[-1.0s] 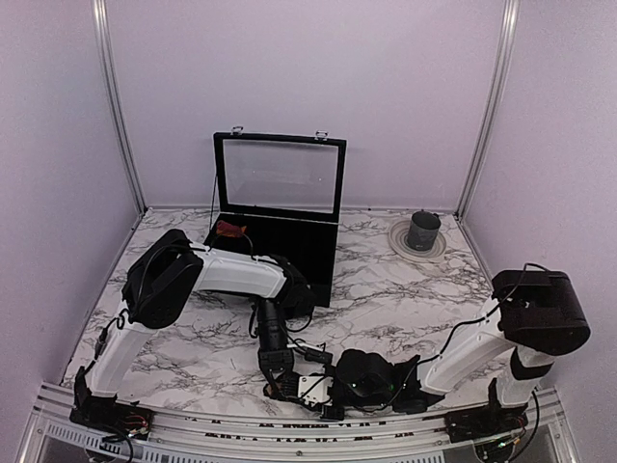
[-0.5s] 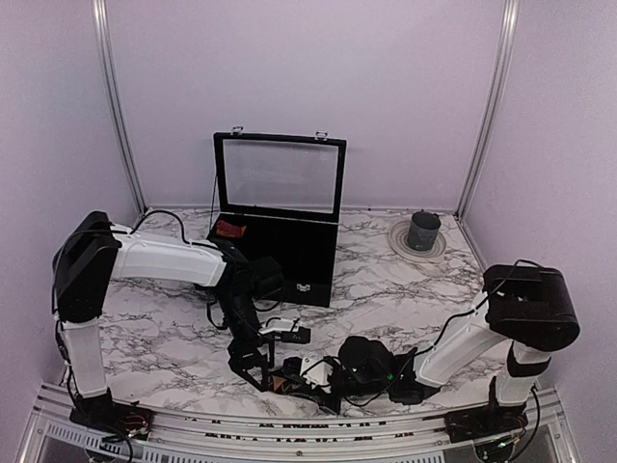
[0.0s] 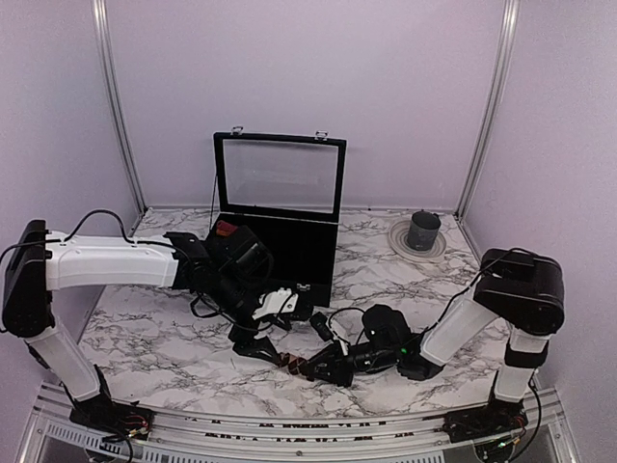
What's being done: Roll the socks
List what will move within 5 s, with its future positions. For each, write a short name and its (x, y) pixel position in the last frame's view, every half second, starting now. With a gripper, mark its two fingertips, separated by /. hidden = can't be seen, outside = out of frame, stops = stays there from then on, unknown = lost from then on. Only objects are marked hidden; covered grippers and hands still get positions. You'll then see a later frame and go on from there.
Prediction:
brown argyle socks: (297, 366) (288, 356) (291, 342) (293, 329) (291, 331) (285, 334) (281, 331) (282, 323) (283, 318) (279, 317) (276, 308)
robot's left gripper: (290, 330)/(280, 362) (293, 338)/(287, 360) (287, 341)/(286, 345) (296, 322)/(295, 325) (293, 334)/(292, 335) (287, 337)/(286, 338) (284, 338)/(282, 338) (283, 302)/(272, 328) (289, 295)/(279, 326) (283, 314)/(280, 320) (277, 306)/(273, 311)
robot's right gripper: (302, 370)/(303, 368) (295, 351)/(296, 350) (293, 345)/(294, 344) (307, 319)/(312, 304) (306, 320)/(310, 298) (296, 337)/(299, 317) (293, 330)/(294, 327) (295, 327)/(296, 323) (292, 321)/(293, 319) (288, 322)/(288, 320) (286, 311)/(286, 310)

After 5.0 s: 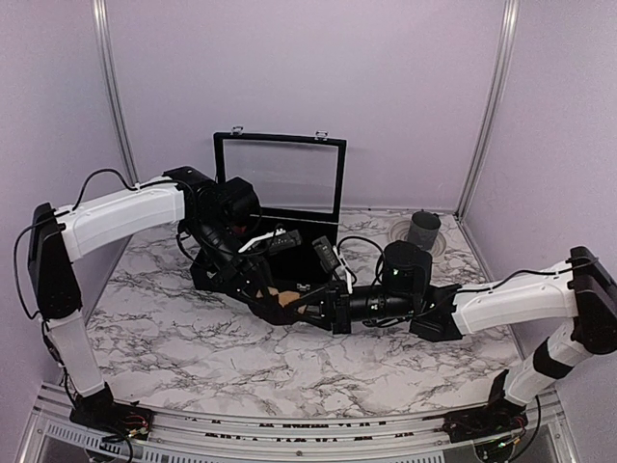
brown argyle socks: (276, 307) (262, 284) (211, 233) (217, 239) (220, 244) stops
robot's left gripper: (276, 306)/(272, 310) (255, 285)/(255, 286) (200, 234)/(202, 236) (216, 245)/(217, 248) (216, 248)/(217, 251) (217, 225)/(232, 251) (156, 195)/(181, 209) (151, 255)/(176, 263) (140, 246)/(167, 252) (136, 237)/(164, 242) (135, 237)/(164, 241)
robot's right gripper: (286, 310)/(286, 309) (283, 304)/(289, 296) (307, 294)/(316, 286) (317, 311)/(327, 305) (322, 314)/(331, 308) (322, 312)/(332, 305) (362, 269)/(394, 263) (442, 261)/(477, 265) (448, 263)/(483, 264) (444, 247)/(476, 247) (442, 247)/(474, 247)

